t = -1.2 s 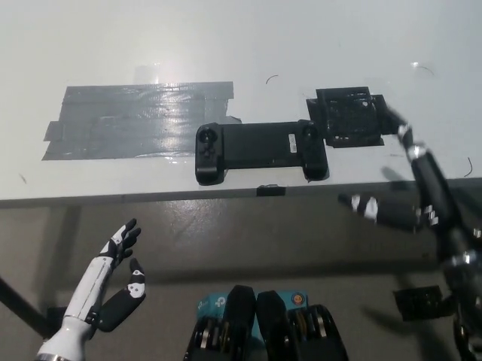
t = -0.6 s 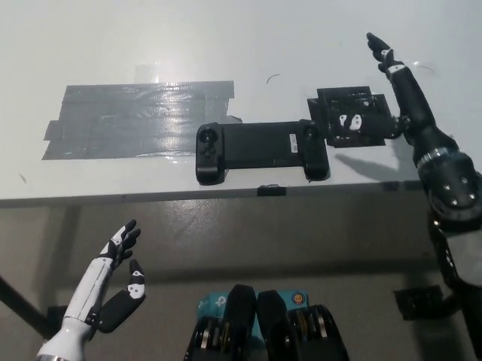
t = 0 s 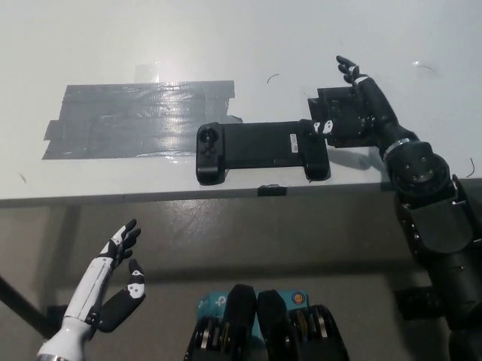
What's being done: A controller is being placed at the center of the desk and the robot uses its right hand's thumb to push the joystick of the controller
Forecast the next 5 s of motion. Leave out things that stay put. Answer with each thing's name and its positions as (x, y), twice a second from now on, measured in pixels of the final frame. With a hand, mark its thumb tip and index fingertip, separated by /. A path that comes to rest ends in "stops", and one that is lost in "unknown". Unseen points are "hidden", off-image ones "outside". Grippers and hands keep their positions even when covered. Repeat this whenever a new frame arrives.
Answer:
left robot hand: (133, 260)/(135, 220) (133, 256)/(136, 217) (133, 254)/(136, 214) (133, 252)/(135, 213) (133, 250)/(135, 211) (133, 246)/(135, 207) (133, 242)/(135, 203) (133, 241)/(135, 202) (133, 241)/(135, 202) (132, 246)/(135, 207) (131, 272)/(133, 232)
right robot hand: (307, 128)/(337, 56) (304, 131)/(334, 65) (304, 132)/(333, 69) (298, 133)/(328, 74) (299, 128)/(328, 78) (310, 114)/(324, 79) (308, 106)/(325, 65) (292, 74)/(333, 10) (293, 76)/(352, 12) (326, 195)/(372, 81) (316, 288)/(341, 196)

